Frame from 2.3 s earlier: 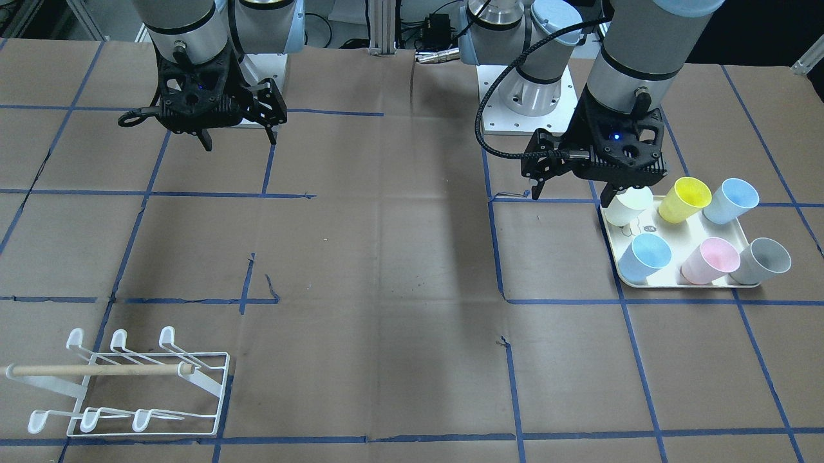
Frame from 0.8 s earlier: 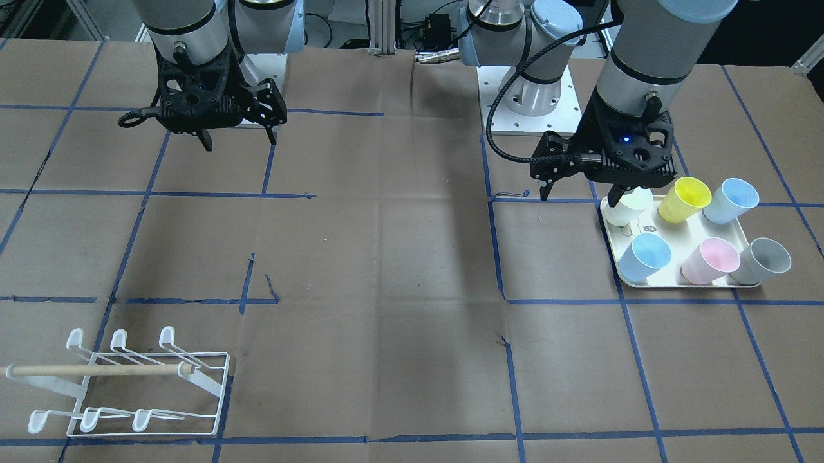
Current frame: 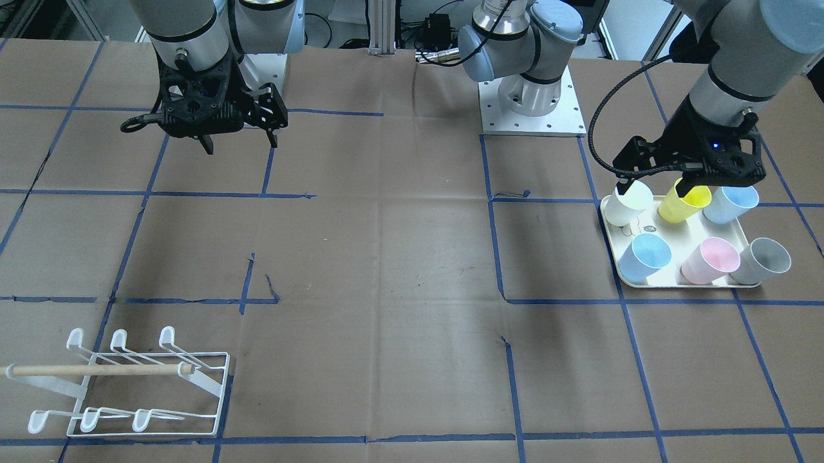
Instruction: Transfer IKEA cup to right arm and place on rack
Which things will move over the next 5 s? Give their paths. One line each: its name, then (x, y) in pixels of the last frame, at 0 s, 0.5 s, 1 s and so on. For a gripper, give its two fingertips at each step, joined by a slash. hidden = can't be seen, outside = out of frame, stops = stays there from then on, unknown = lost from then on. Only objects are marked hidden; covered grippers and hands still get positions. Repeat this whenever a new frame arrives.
light blue cup: (644, 257) (644, 257) (644, 257) (644, 257) (644, 257) (644, 257) (644, 258) (645, 259) (652, 260) (682, 263) (707, 269)
robot's left gripper: (676, 193)/(622, 191) (701, 204)/(651, 203) (690, 233)/(643, 231) (669, 257)/(622, 254) (654, 257)/(610, 253) (652, 250)/(609, 249) (651, 253)/(609, 253) (649, 254)/(615, 255) (638, 256)/(636, 256) (661, 248)/(659, 248) (691, 256)/(690, 256)
robot's right gripper: (273, 145)/(216, 151) (273, 146)/(216, 151) (273, 146)/(216, 151) (273, 146)/(216, 152) (273, 147)/(216, 152) (273, 147)/(216, 153) (273, 147)/(216, 153) (273, 147)/(216, 153) (273, 148)/(216, 153) (273, 148)/(216, 154) (293, 154)/(237, 164)

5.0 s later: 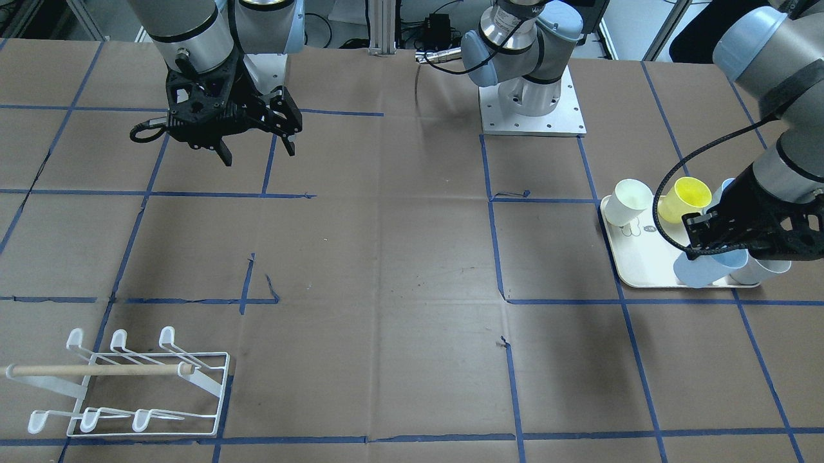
light blue cup: (709, 266) (683, 293) (657, 319) (600, 298) (540, 272) (494, 259) (468, 261) (456, 264) (447, 266) stops
robot's left gripper: (690, 254)/(688, 254) (678, 276)/(677, 276) (643, 299)/(641, 298) (584, 294)/(583, 293) (521, 247)/(520, 246) (480, 234)/(479, 232) (456, 243)/(454, 241) (443, 247)/(442, 245) (437, 244)/(436, 243) stops
robot's right gripper: (290, 153)/(234, 162) (326, 168)/(272, 182) (351, 194)/(307, 214) (358, 231)/(330, 256) (374, 240)/(357, 261) (407, 233)/(399, 244) (405, 236)/(401, 245) (397, 250)/(400, 258) (405, 267)/(408, 275) (427, 282)/(428, 289) (437, 281)/(437, 288)

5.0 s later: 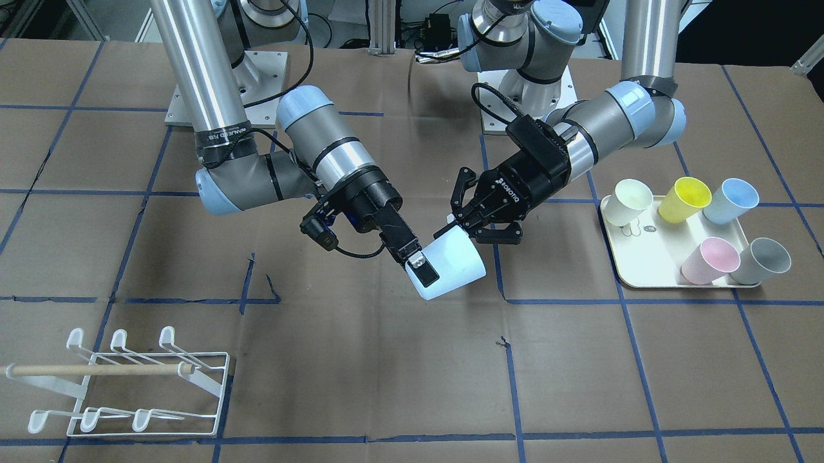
light blue cup: (445, 264) (445, 264) (445, 263) (445, 260) (446, 259) (435, 264) (373, 291) (310, 318) (174, 366) (129, 393) (89, 418)
robot's left gripper: (437, 242)/(436, 241) (437, 242)/(436, 241) (439, 243)/(437, 241) (447, 252)/(431, 232) (469, 258)/(435, 216) (547, 274)/(497, 227) (604, 292)/(548, 256) (645, 293)/(586, 273) (630, 252)/(570, 247) (607, 199)/(546, 201) (601, 186)/(541, 188)
robot's right gripper: (436, 281)/(436, 288) (443, 284)/(442, 289) (446, 284)/(444, 289) (447, 285)/(445, 289) (448, 284)/(446, 289) (432, 292)/(432, 297) (373, 311)/(358, 326) (292, 345)/(254, 360) (171, 381)/(118, 388) (105, 423)/(49, 427) (112, 446)/(57, 449)

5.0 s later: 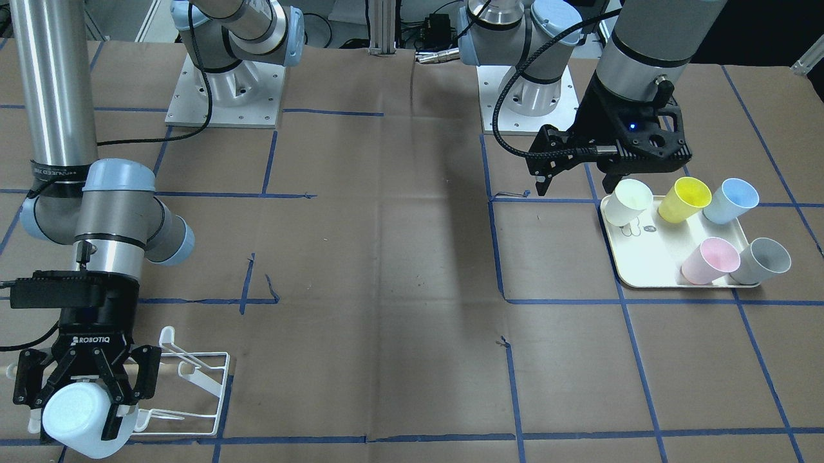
light blue cup: (88, 418) (110, 420) (131, 422) (146, 422) (156, 421) stops
white cup: (627, 203) (627, 203) (627, 203) (627, 203) (627, 203) (627, 203) (627, 203) (627, 204) (628, 206) (650, 208) (668, 221)
robot's left gripper: (602, 187)/(542, 189) (616, 174)/(561, 177) (650, 155)/(601, 156) (681, 144)/(635, 143) (668, 158)/(625, 157) (646, 179)/(605, 177) (633, 193)/(594, 192) (630, 195)/(594, 194) (618, 198)/(611, 198) (642, 202)/(641, 202) (673, 206)/(671, 206)
robot's right gripper: (111, 445)/(55, 448) (139, 450)/(85, 455) (157, 446)/(107, 451) (162, 440)/(103, 446) (162, 434)/(86, 441) (173, 410)/(87, 423) (244, 327)/(146, 351) (320, 256)/(234, 294) (332, 250)/(284, 290) (347, 261)/(330, 291) (349, 274)/(338, 298)

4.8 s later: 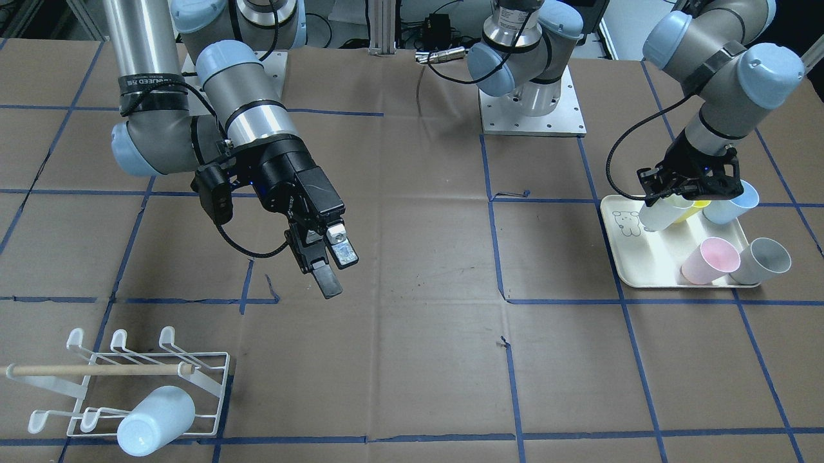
white cup: (664, 210) (672, 239) (681, 268) (673, 297) (616, 310) (540, 295) (502, 284) (469, 274) (442, 266) stops
robot's left gripper: (658, 205)/(656, 205) (699, 214)/(697, 214) (688, 241)/(686, 240) (656, 280)/(654, 278) (605, 290)/(603, 288) (528, 275)/(526, 273) (455, 262)/(454, 260) (432, 256)/(430, 254) (432, 245)/(430, 244) stops
robot's right gripper: (348, 270)/(337, 295) (349, 277)/(338, 299) (349, 284)/(338, 304) (362, 285)/(357, 302) (385, 285)/(391, 295) (386, 284)/(392, 294) (386, 285)/(392, 294) (386, 286)/(392, 294) (385, 290)/(390, 295) (388, 289)/(394, 296) (408, 282)/(411, 292)

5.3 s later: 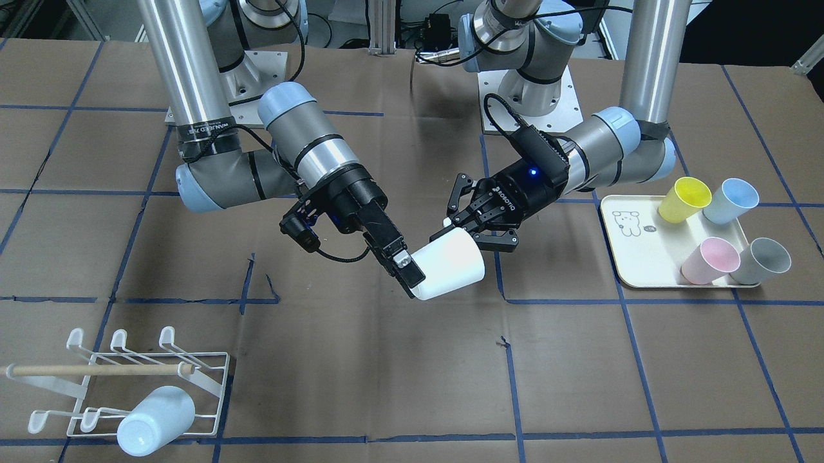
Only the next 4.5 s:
robot's left gripper: (433, 246)/(431, 244) (432, 246)/(431, 244) (431, 246)/(430, 244) (430, 247)/(429, 245) (430, 247)/(428, 245) (430, 247)/(429, 245) (431, 247)/(428, 244) (436, 253)/(424, 237) (465, 265)/(431, 221) (552, 278)/(507, 229)
robot's right gripper: (416, 281)/(417, 292) (427, 280)/(420, 294) (435, 278)/(426, 292) (439, 278)/(429, 291) (440, 283)/(430, 293) stops

